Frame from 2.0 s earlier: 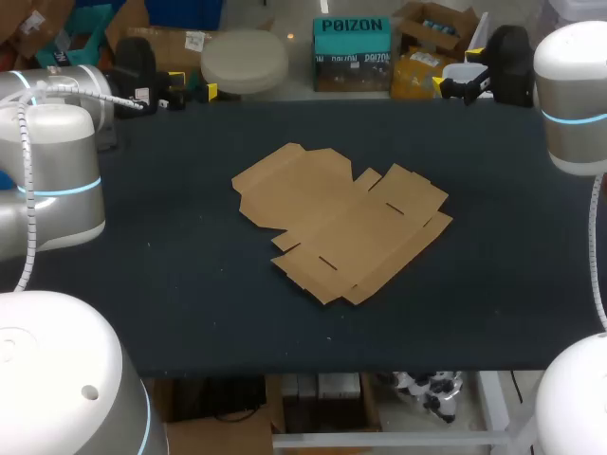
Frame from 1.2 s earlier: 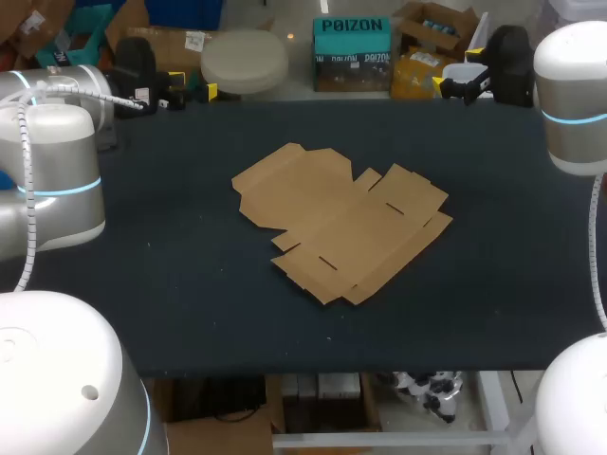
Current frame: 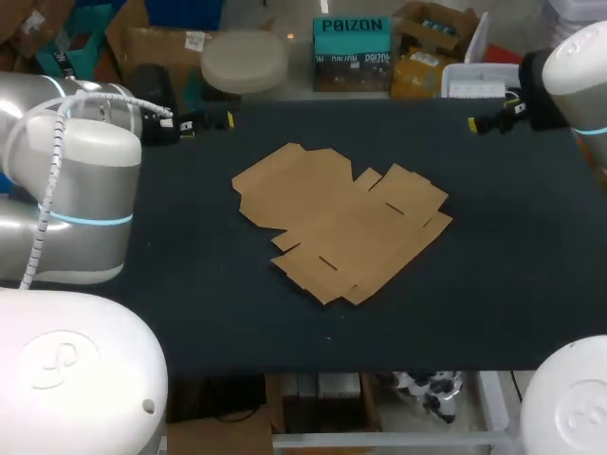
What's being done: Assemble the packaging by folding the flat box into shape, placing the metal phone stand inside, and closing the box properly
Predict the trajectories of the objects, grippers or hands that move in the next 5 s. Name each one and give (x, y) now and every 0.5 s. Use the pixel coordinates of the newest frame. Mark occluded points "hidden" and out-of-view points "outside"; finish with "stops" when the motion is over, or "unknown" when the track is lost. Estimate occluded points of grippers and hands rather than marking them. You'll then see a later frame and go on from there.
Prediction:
robot's left gripper: (205, 125) (201, 128) (202, 138) (212, 174) (219, 192) (221, 200) stops
robot's right gripper: (495, 115) (501, 118) (492, 126) (491, 147) (472, 163) (450, 169) (437, 176) (431, 184) (428, 185) (430, 193) (431, 210)

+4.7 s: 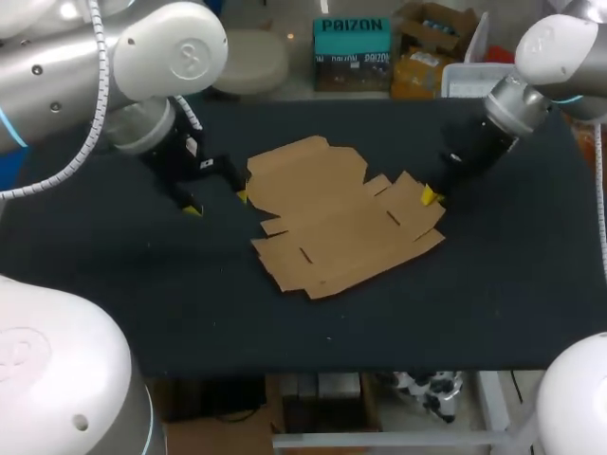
flat cardboard box: (340, 219) (339, 219) (338, 219) (338, 219) (337, 219) (336, 220) (334, 224) (333, 231) stops
robot's right gripper: (431, 199) (435, 214) (448, 197) (434, 197) (426, 202) (422, 208) (426, 224) (426, 242) (442, 227) (426, 227) (421, 232)

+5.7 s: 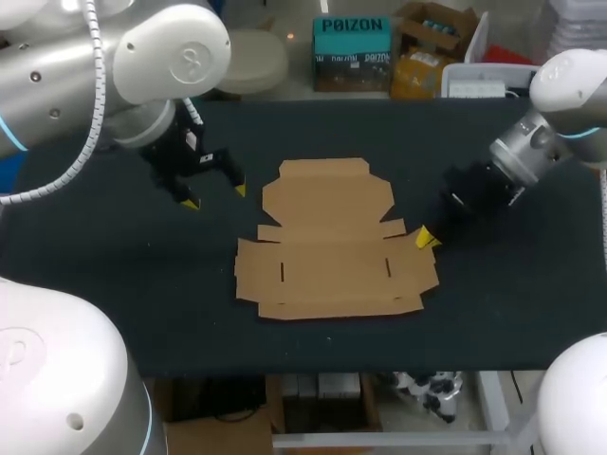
robot's left gripper: (215, 193) (215, 193) (215, 193) (215, 193) (215, 193) (215, 193) (215, 193) (216, 193) (216, 192) (218, 200) (220, 208)
robot's right gripper: (426, 243) (428, 246) (455, 228) (443, 246) (434, 253) (428, 249) (426, 245) (447, 223) (481, 181) (475, 176) (466, 176)

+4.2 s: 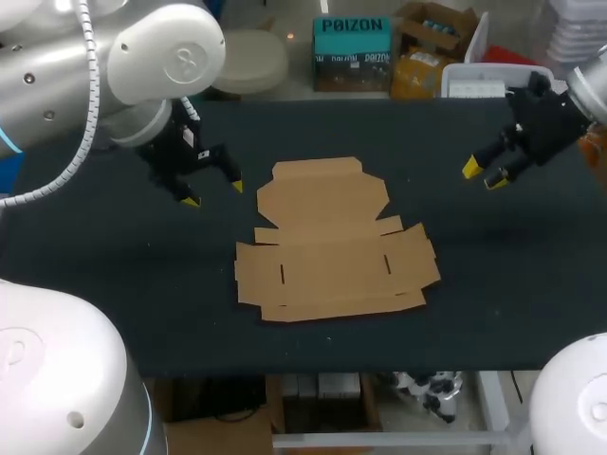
robot's left gripper: (214, 190) (219, 207) (220, 208) (220, 207) (224, 219) (223, 220) (230, 219) (237, 224) (241, 230) stops
robot's right gripper: (483, 178) (468, 177) (466, 176) (462, 183) (446, 200) (447, 206) (439, 211) (427, 212) (419, 217) (414, 222) (410, 226)

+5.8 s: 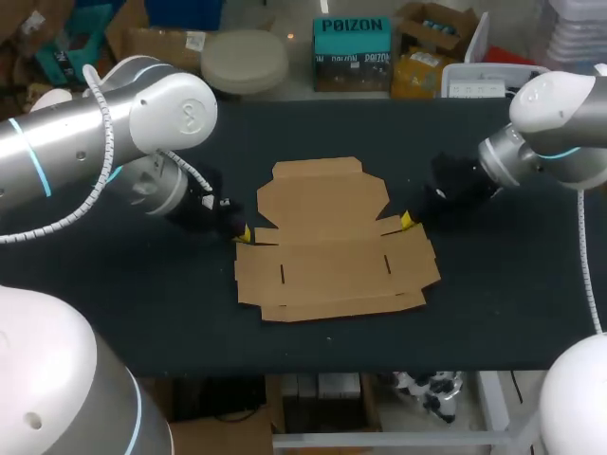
robot's left gripper: (243, 235) (246, 235) (251, 232) (256, 228) (260, 227) (263, 226) (266, 226) (273, 228) (279, 227) (284, 228) (285, 229)
robot's right gripper: (407, 226) (407, 227) (406, 226) (404, 223) (399, 221) (395, 220) (391, 220) (387, 221) (384, 224) (378, 225) (376, 227)

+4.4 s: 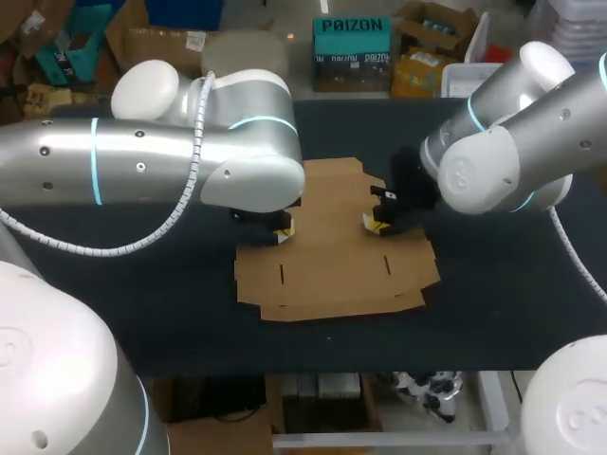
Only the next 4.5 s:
robot's left gripper: (283, 227) (285, 229) (287, 233) (287, 230) (273, 221) (261, 224) (252, 229) (244, 253) (243, 288) (237, 310)
robot's right gripper: (379, 224) (376, 227) (375, 229) (376, 224) (398, 220) (416, 218) (440, 218) (468, 232) (483, 266) (477, 286)

